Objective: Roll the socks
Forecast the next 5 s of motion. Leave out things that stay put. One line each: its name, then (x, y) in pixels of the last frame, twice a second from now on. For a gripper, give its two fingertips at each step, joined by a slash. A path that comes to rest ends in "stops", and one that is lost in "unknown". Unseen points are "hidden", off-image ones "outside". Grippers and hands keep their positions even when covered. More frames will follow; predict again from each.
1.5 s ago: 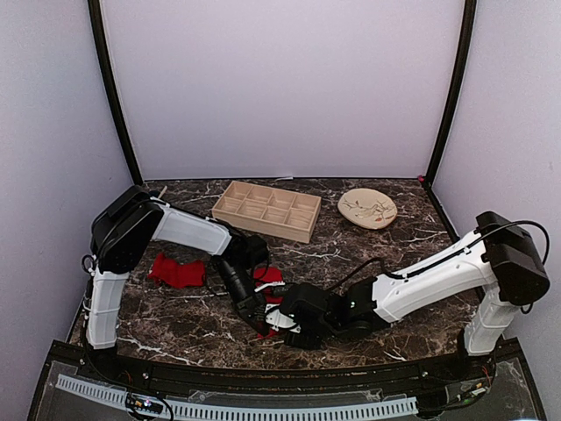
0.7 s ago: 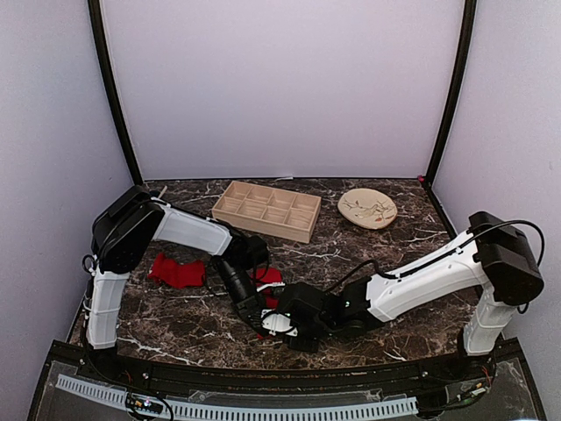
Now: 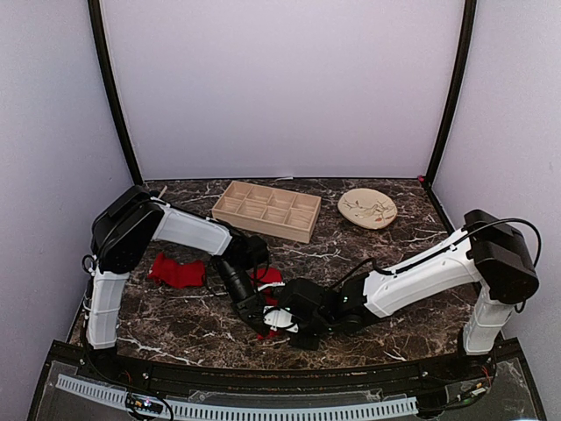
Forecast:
red sock: (270, 303) (273, 303) (276, 303) (281, 303) (284, 303) (284, 307) (284, 310) (285, 312) stops
robot's left gripper: (264, 335)/(265, 336) (260, 334)/(263, 335) (259, 332)/(261, 333) (254, 316)/(257, 317) (248, 310)/(252, 312) (250, 302)/(254, 306) (257, 314)/(260, 320) (261, 327)/(264, 337) (265, 335)/(267, 346) (271, 331)/(273, 343) (273, 333)/(275, 344)
robot's right gripper: (286, 331)/(286, 330) (285, 333)/(286, 332) (288, 334)/(288, 333) (291, 335)/(291, 335) (293, 337)/(293, 336) (291, 336)/(291, 336) (293, 343)/(293, 343) (292, 346)/(292, 345) stops

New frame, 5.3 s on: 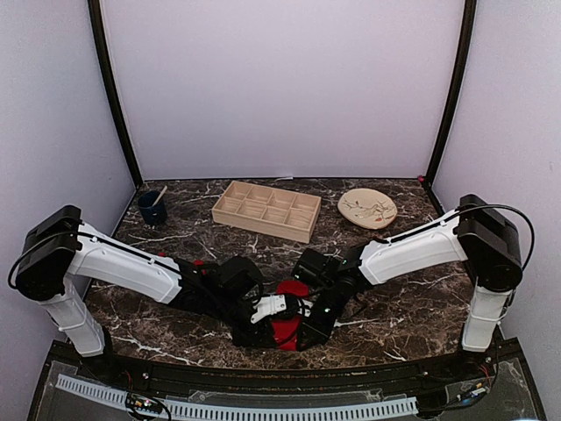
red sock: (288, 316) (288, 317) (287, 317) (286, 316) (285, 316) (283, 315) (276, 312) (278, 311) (281, 307) (278, 307) (274, 308)
robot's left gripper: (274, 336)/(275, 347) (274, 339)/(275, 350) (272, 338)/(274, 349) (274, 339)/(275, 351) (273, 341)/(275, 353) (274, 344)/(275, 348) (275, 346)/(275, 349) (275, 342)/(276, 344) (277, 337)/(277, 338) (271, 336)/(271, 336) (266, 336)/(267, 336)
robot's right gripper: (298, 349)/(298, 349) (300, 351)/(300, 350) (296, 350)/(296, 350) (293, 349)/(293, 349) (293, 349)/(293, 349) (293, 349)/(294, 348) (294, 342)/(299, 336) (305, 336)/(311, 330) (316, 321)/(323, 314) (313, 326)/(319, 317) (290, 334)/(294, 323)

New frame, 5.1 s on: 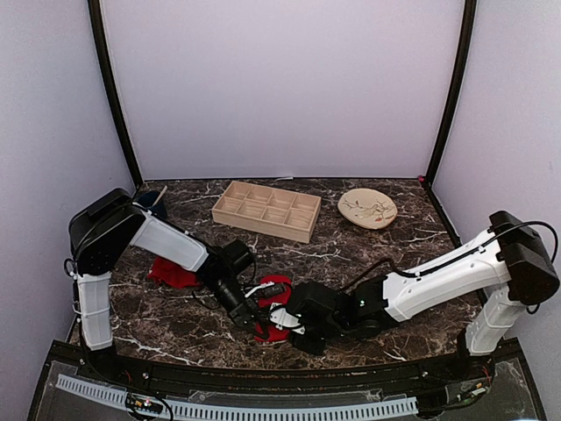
robot's left gripper: (265, 336)/(265, 336) (264, 336)/(264, 336) (263, 336)/(263, 336) (263, 335)/(263, 335) (262, 335)/(263, 335) (262, 335)/(263, 335) (262, 336)/(262, 336) (262, 335)/(262, 335) (258, 325)/(261, 324) (248, 307)/(252, 309) (240, 296)/(244, 298)
robot's right gripper: (287, 338)/(291, 326) (282, 345)/(285, 329) (282, 345)/(284, 332) (281, 347)/(281, 334) (281, 348)/(280, 334) (277, 345)/(278, 332) (277, 340)/(278, 331) (277, 336)/(277, 332) stops

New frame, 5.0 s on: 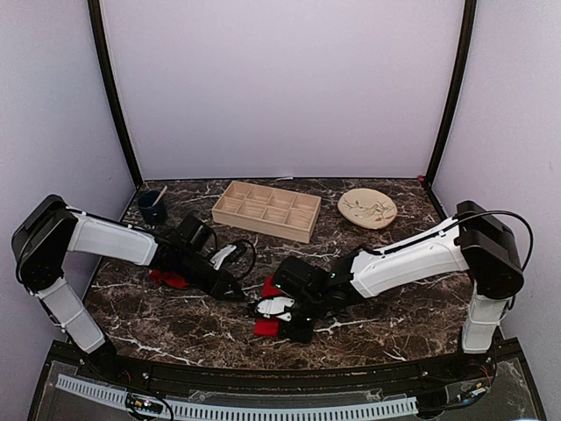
robot's left gripper: (240, 296)/(244, 298) (243, 305)/(248, 309) (248, 314)/(252, 320) (251, 327)/(255, 336) (259, 326)/(263, 337) (261, 328)/(265, 339) (264, 327)/(268, 339) (265, 325)/(269, 336) (262, 329)/(266, 341) (264, 330)/(267, 340) (268, 336)/(268, 337)

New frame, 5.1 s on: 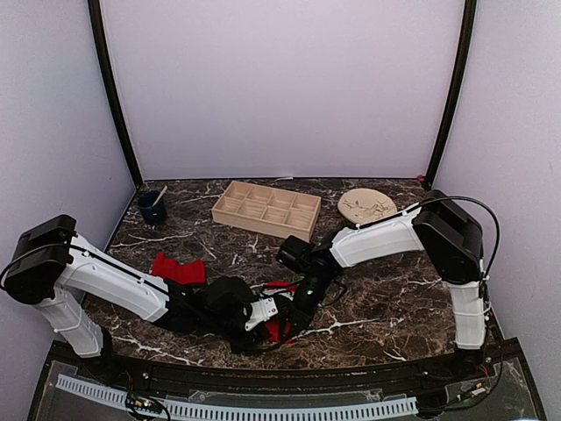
red sock: (276, 312) (274, 312) (275, 311) (276, 311) (274, 312) (271, 315) (269, 319) (267, 321) (266, 322) (266, 321) (269, 318)
robot's left gripper: (268, 336)/(269, 337) (269, 337)/(269, 338) (268, 335)/(269, 336) (269, 332)/(269, 333) (267, 334)/(268, 334) (263, 338)/(264, 338) (261, 339)/(262, 339) (260, 340)/(261, 340) (260, 340)/(261, 340) (260, 340)/(260, 340) (253, 328)/(256, 330)
robot's right gripper: (281, 341)/(282, 338) (284, 337)/(287, 333) (292, 329)/(295, 326) (303, 316)/(308, 311) (298, 322)/(302, 313) (289, 330)/(293, 318) (281, 340)/(285, 326) (277, 347)/(279, 333) (275, 347)/(276, 337) (275, 346)/(276, 343) (275, 343)/(275, 341)

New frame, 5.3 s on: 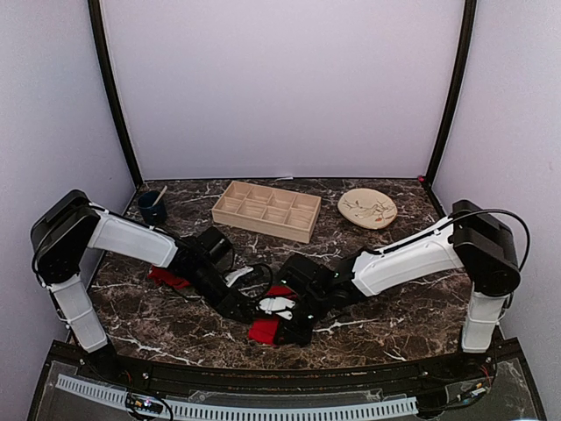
robot's left gripper: (246, 318)/(250, 321) (240, 308)/(245, 312) (253, 319)/(256, 327) (255, 331)/(258, 339) (258, 332)/(261, 342) (260, 334)/(262, 344) (263, 336)/(263, 340) (265, 337)/(265, 339) (266, 336)/(267, 337) stops
robot's right gripper: (275, 342)/(276, 341) (278, 340)/(279, 340) (278, 340)/(278, 339) (278, 341)/(279, 341) (278, 342)/(279, 342) (278, 343)/(278, 342) (280, 342)/(281, 342) (281, 343)/(283, 340) (290, 333)/(293, 331) (296, 325)/(301, 322) (305, 313)/(310, 308)

